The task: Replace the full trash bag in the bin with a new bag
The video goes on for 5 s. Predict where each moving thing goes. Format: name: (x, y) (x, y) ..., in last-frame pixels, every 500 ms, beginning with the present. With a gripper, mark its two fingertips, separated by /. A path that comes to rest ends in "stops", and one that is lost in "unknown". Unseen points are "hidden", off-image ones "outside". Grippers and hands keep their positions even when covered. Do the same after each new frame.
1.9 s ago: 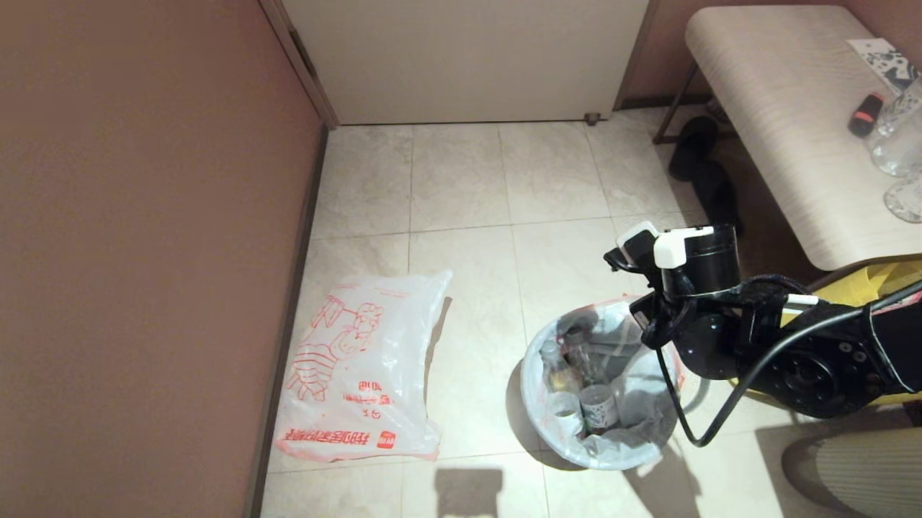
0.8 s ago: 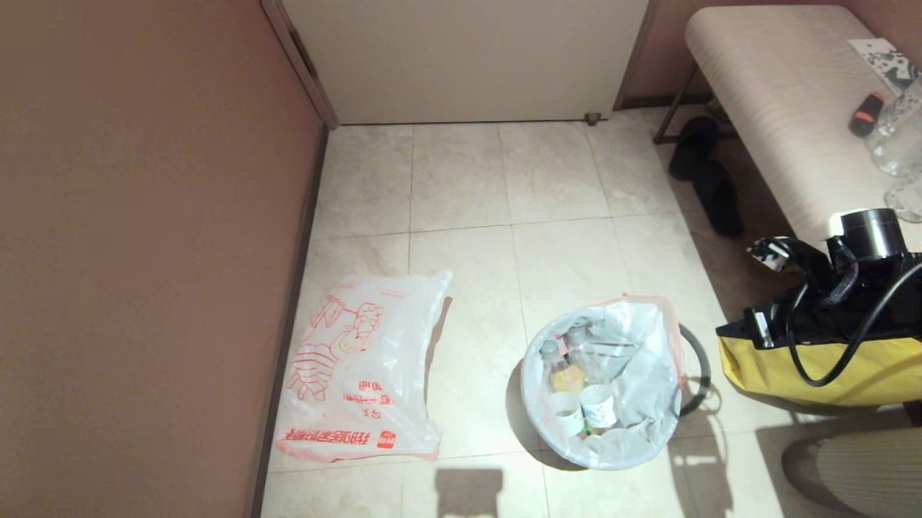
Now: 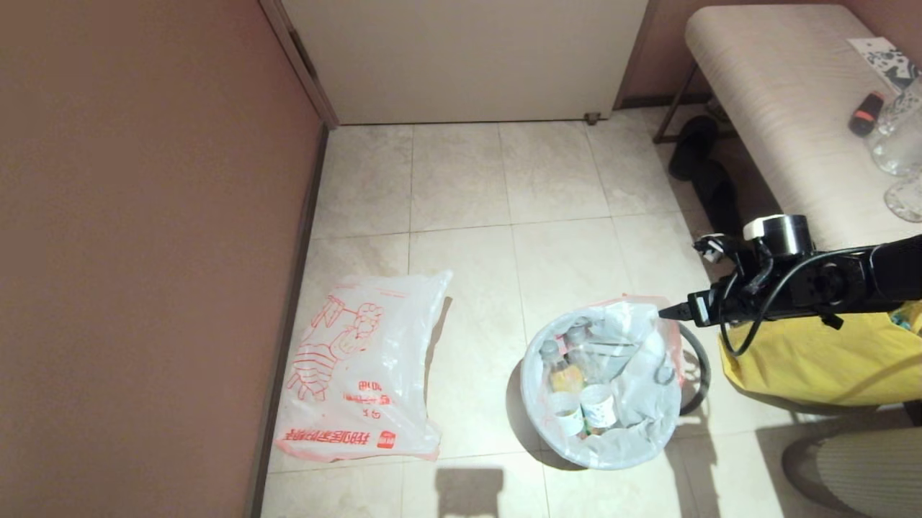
white trash bag with pink rim: (602, 383) (602, 383) (604, 382) (606, 381) (606, 380) (608, 376) (622, 357) (648, 305) (674, 253) (698, 205) (719, 165)
robot's right gripper: (660, 313)/(704, 303) (646, 299)/(678, 291) (655, 301)/(656, 301) (651, 302)/(651, 302) (637, 324)/(638, 325) (639, 305)/(639, 306) (661, 271)/(660, 272) (713, 209)/(712, 210) (804, 113)/(802, 115) (854, 39)/(852, 40) outside

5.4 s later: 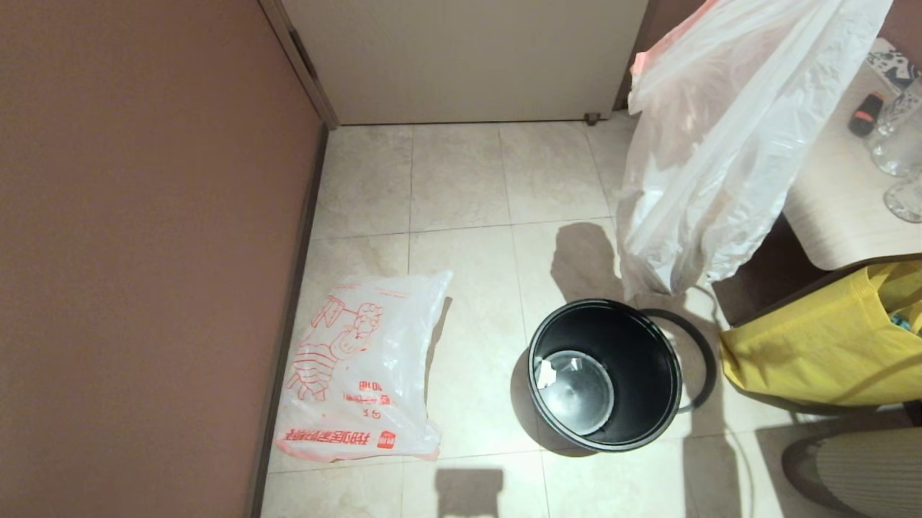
white trash bag with pink rim: (735, 132) (730, 143) (718, 217) (684, 226) (657, 224) stops
robot's right gripper: outside outside (793, 111)/(793, 112) (742, 196)/(740, 206) (767, 170)/(759, 208) (743, 194)/(743, 206) (672, 229)/(672, 229) (722, 274)/(723, 275) (807, 328)/(809, 329) (889, 373)/(891, 373) (908, 375)/(910, 376)

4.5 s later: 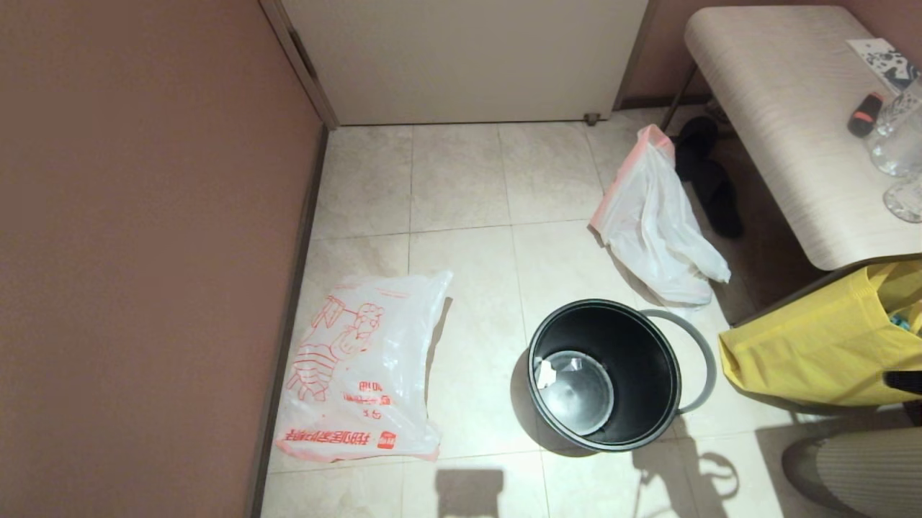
robot's left gripper: outside outside outside outside (157, 452)/(159, 452) (332, 344)/(334, 344) (392, 338)/(412, 348) (413, 346)/(448, 365) (400, 344)/(437, 367) (375, 319)/(413, 341) (374, 330)/(396, 343)
robot's right gripper: (886, 372)/(888, 372) (908, 375)/(910, 375) outside outside outside outside (884, 354)/(886, 354) (849, 353)/(851, 354) (826, 350)/(828, 351) (790, 341)/(792, 341) (777, 338)/(779, 338)

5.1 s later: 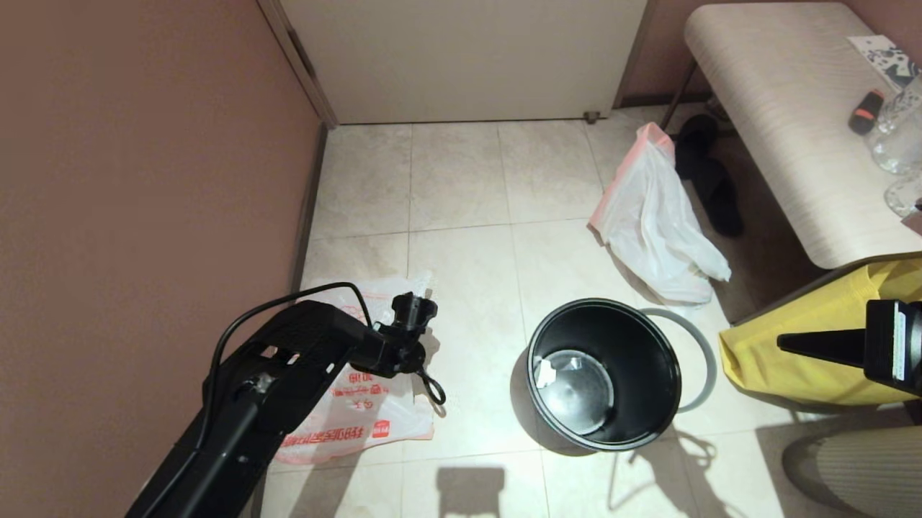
white plastic bag with red print: (356, 370) (363, 367) (392, 313) (423, 235) (414, 188) (397, 163) (394, 151) (386, 146) (367, 144) (359, 143) (356, 139)
robot's left gripper: (374, 334)/(393, 344) (372, 354)/(373, 354) (362, 272)/(363, 272) (375, 183)/(377, 184) (358, 133)/(359, 134) (366, 85)/(368, 85) (346, 65)/(348, 65) (328, 46)/(330, 47) (311, 44)/(313, 44) (308, 43)/(310, 43) (301, 38)/(303, 38)
robot's right gripper: (777, 338)/(779, 338) (784, 336)/(785, 336) (775, 326)/(776, 326) (737, 259)/(739, 259) (673, 211)/(674, 212) (595, 207)/(608, 239) (499, 220)/(529, 270) (466, 168)/(496, 232) (445, 125)/(473, 196) (413, 121)/(447, 202) (380, 143)/(422, 224)

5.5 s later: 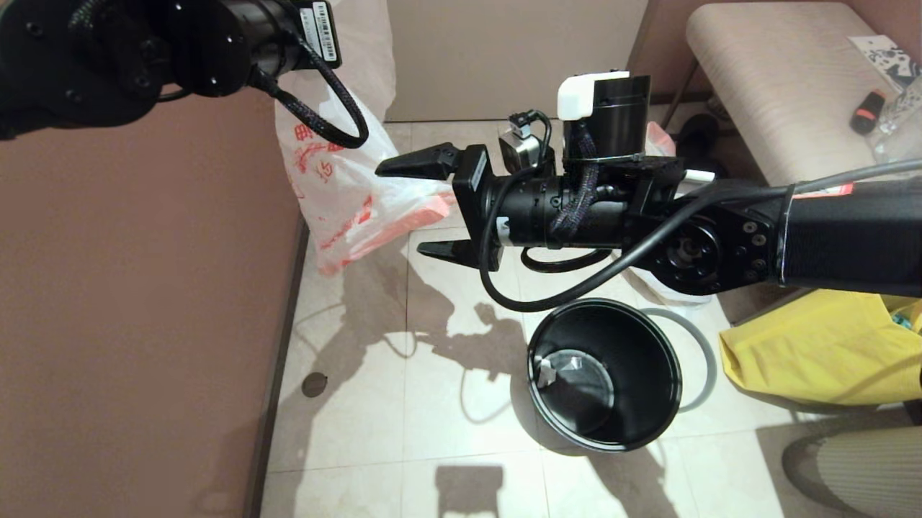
white plastic bag with red print: (353, 135) (344, 130) (356, 144) (371, 160) (376, 170) (379, 182) (458, 228) (589, 239) (675, 225) (718, 224) (742, 229)
robot's left gripper: (295, 36)/(297, 37) (288, 30)/(290, 30) (293, 40)/(294, 40) (312, 85)/(313, 85) (312, 114)/(314, 114) (312, 119)/(313, 119) (282, 108)/(340, 109) (221, 131)/(305, 125) (220, 157)/(313, 154) (235, 173)/(327, 174) (236, 185)/(327, 190)
robot's right gripper: (368, 164)/(414, 243) (359, 189)/(409, 247) (375, 168)/(422, 224) (404, 138)/(446, 199) (419, 126)/(448, 174) (440, 160)/(441, 161) (513, 188)/(514, 189) (701, 121)/(702, 122) (789, 84)/(790, 85) (875, 88)/(876, 90) outside

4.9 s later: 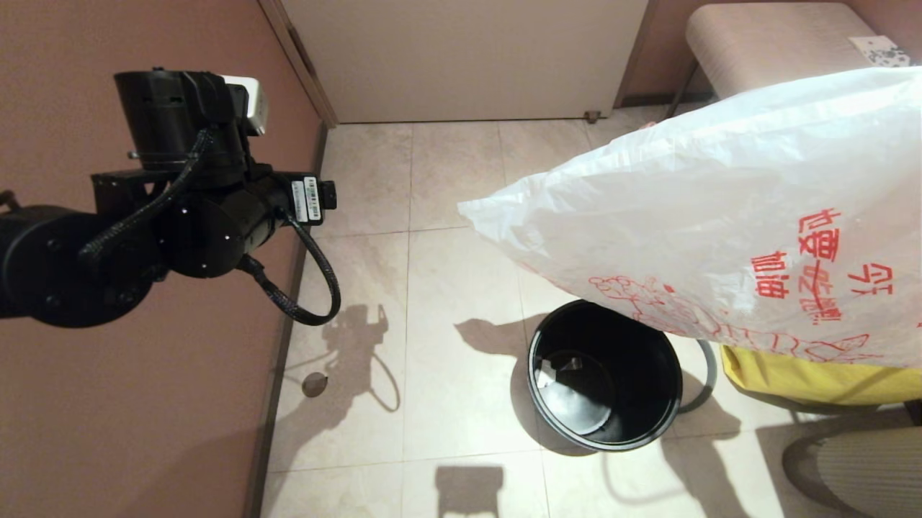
white plastic bag with red print: (749, 223) (728, 252) (729, 284) (735, 258) (735, 235) (738, 256) (741, 321) (713, 361) (681, 372) (687, 375) (693, 378)
robot's left gripper: (236, 183)/(328, 187) (237, 187)/(328, 191) (240, 194)/(331, 198) (239, 202)/(329, 208) (237, 208)/(325, 218) (236, 214)/(323, 226) (237, 213)/(324, 224) (276, 210)/(356, 217) (375, 266)/(440, 274) (438, 315)/(496, 310) (514, 318)/(573, 319)
robot's right gripper: outside outside (907, 136)/(907, 138) outside outside outside outside (787, 249)/(788, 250) (714, 266)/(715, 267) (727, 279)/(728, 280) (762, 297)/(763, 298)

